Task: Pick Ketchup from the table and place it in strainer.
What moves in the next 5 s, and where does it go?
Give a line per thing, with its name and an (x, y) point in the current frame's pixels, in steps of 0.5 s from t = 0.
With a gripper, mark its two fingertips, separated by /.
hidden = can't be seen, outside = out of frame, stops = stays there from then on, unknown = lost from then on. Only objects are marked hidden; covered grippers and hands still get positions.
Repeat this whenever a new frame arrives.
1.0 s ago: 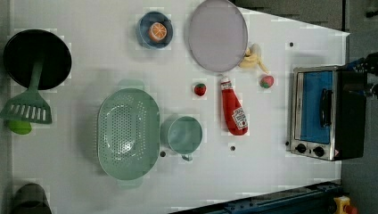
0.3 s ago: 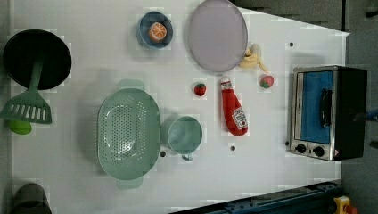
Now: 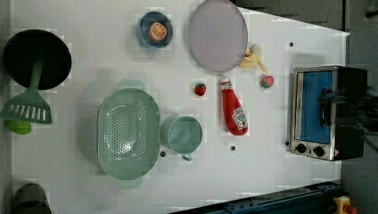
red ketchup bottle: (234, 108) (234, 108) (234, 108) (234, 108) (237, 108) (245, 110) (249, 106) (249, 98) (182, 124) (143, 138) (127, 138)
black robot gripper: (320, 99)/(331, 98) (269, 109)/(280, 107) (244, 112)/(258, 110) (230, 117)/(246, 113) (225, 118)/(243, 115) (234, 120)/(251, 117) (237, 117)/(255, 116) (233, 110)/(255, 113) (167, 138)/(188, 140) (127, 152)/(148, 153) (120, 148)/(140, 149)

